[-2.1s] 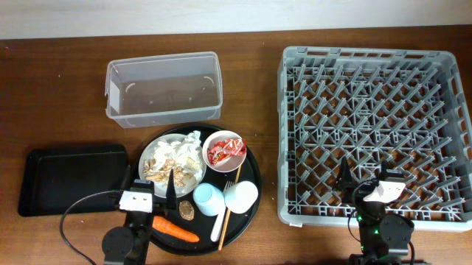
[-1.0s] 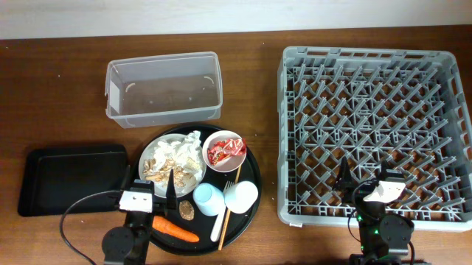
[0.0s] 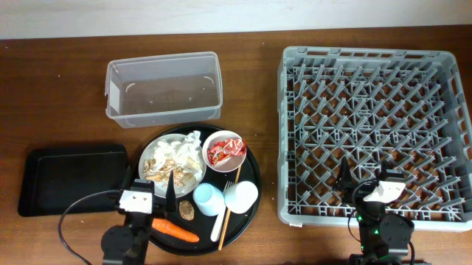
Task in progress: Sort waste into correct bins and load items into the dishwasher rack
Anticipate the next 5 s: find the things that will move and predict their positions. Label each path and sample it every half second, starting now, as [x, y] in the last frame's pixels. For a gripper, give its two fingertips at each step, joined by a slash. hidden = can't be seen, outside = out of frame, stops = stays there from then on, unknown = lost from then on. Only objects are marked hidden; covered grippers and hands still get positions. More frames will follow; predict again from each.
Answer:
white cup: [241, 197] [241, 197] [241, 197] [241, 197] [241, 197] [241, 197] [242, 194] [276, 174] [405, 139] [458, 176] [456, 182]
robot's left gripper: [131, 168]/[171, 173] [134, 169]/[173, 175] [144, 171]/[182, 179] [117, 195]/[154, 182] [112, 196]/[149, 182] stops
robot's right gripper: [344, 159]/[382, 162] [353, 153]/[394, 158] [345, 144]/[385, 147] [286, 170]/[317, 155] [236, 200]/[262, 181] [230, 203]/[255, 186] [234, 201]/[251, 190] [250, 168]/[267, 158] [429, 136]/[449, 149] [464, 164]/outside [451, 167]/[470, 188]

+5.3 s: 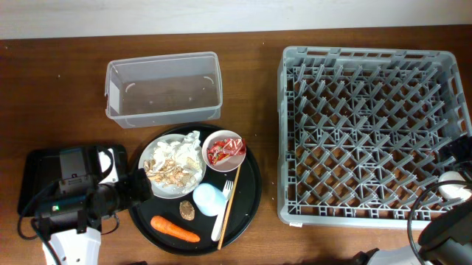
white cup: [454, 185] [454, 185] [454, 185] [457, 182] [459, 180] [459, 180] [459, 172] [457, 173] [455, 177] stops
robot's right gripper: [444, 161]/[467, 188] [447, 168]/[465, 189] [445, 165]/[463, 186] [463, 160]/outside [457, 166]/outside [448, 170]/[465, 192] [453, 161]/[469, 181] [453, 157]/[471, 186] [426, 116]/[453, 144] [253, 158]/[285, 140] [197, 209]/[221, 180]

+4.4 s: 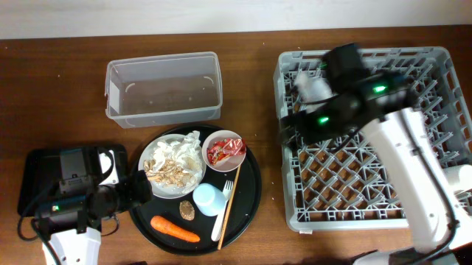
light blue cup: [209, 199] [209, 199] [209, 199] hidden hidden hidden [429, 161] hidden hidden hidden hidden
robot's left gripper: [113, 201]/[150, 186] [109, 205]/[147, 190] [109, 205]/[147, 190] [109, 205]/[147, 190] [109, 205]/[147, 190] [109, 205]/[147, 190] [109, 205]/[147, 190] [109, 203]/[147, 188] [119, 188]/[156, 176] [149, 151]/[185, 150] [168, 154]/[168, 154]
robot's right gripper: [279, 141]/[313, 130] [201, 200]/[227, 172] [192, 206]/[216, 177] [201, 201]/[215, 185] [301, 119]/[323, 117] [433, 128]/[451, 142] [437, 137]/[459, 154] [401, 116]/[434, 137] [304, 131]/[340, 129] [327, 134]/[365, 137] [327, 134]/[365, 137]

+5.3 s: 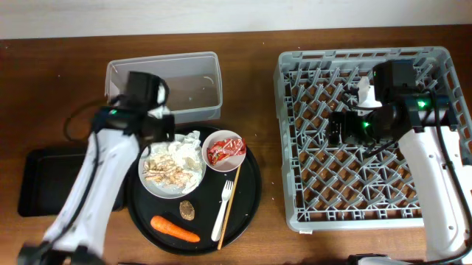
red wrapper: [226, 150] [226, 150] [226, 150] [227, 151] [228, 152] [228, 151] [229, 141] [215, 97] [193, 99] [200, 92] [200, 92]
crumpled white tissue: [159, 146] [171, 103] [168, 97] [167, 94] [167, 94] [167, 94] [167, 94] [167, 94] hidden [167, 94] [167, 94]
robot's left gripper: [162, 135]/[162, 135] [154, 85]/[183, 84] [215, 119]/[237, 124] [219, 142]/[238, 148] [227, 146]/[227, 146] [215, 142]/[230, 147] [222, 147]/[222, 147] [190, 90]/[190, 90] [158, 103]/[188, 107] [188, 170]/[211, 174] [192, 120]/[192, 120]

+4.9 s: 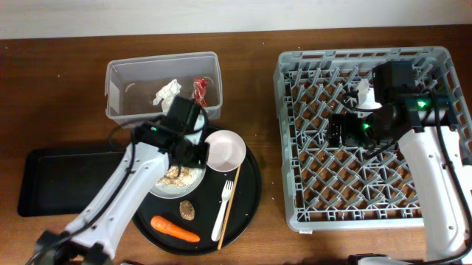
pink bowl: [224, 151] [224, 151] [224, 151] [224, 151] [224, 151] [224, 151] [224, 151] [224, 152] [294, 92] hidden [435, 81]
large crumpled white tissue: hidden [186, 149] [186, 149] [185, 144] [179, 89] [177, 94] stops
robot's left gripper: [197, 160]/[197, 160] [160, 87]/[186, 87] [169, 151]/[191, 152] [182, 160]/[182, 160] [172, 93]/[172, 93] [143, 119]/[181, 118] [103, 186]/[141, 167] stops
robot's right gripper: [327, 137]/[365, 140] [327, 137]/[365, 140] [328, 137]/[366, 140] [328, 138]/[366, 140] [328, 137]/[366, 140] [328, 139]/[366, 141] [243, 151]/[274, 133] [238, 150]/[248, 147] [291, 97]/[291, 97] outside [449, 85]/[449, 85]

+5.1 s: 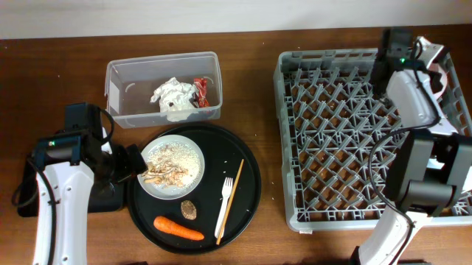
pink bowl: [435, 81] [437, 83] [431, 86] [404, 92] stops
white plastic fork: [223, 208] [223, 208] [223, 208] [223, 208] [223, 208] [223, 208] [223, 208] [225, 206] [228, 202] [252, 188] [287, 171]
wooden chopstick: [230, 202] [230, 202] [230, 202] [230, 202] [230, 202] [230, 202] [230, 202] [230, 201] [229, 196] [251, 183] [283, 165]
robot's right gripper: [440, 89]/[440, 89] [452, 81]/[452, 81] [435, 91]/[438, 92] [380, 92]/[400, 90] [341, 98]/[379, 97] [241, 172]/[277, 164] [210, 204]/[242, 200] [221, 200]/[237, 199] [228, 198]/[230, 198] [232, 186]/[232, 185] [307, 153]/[308, 153]

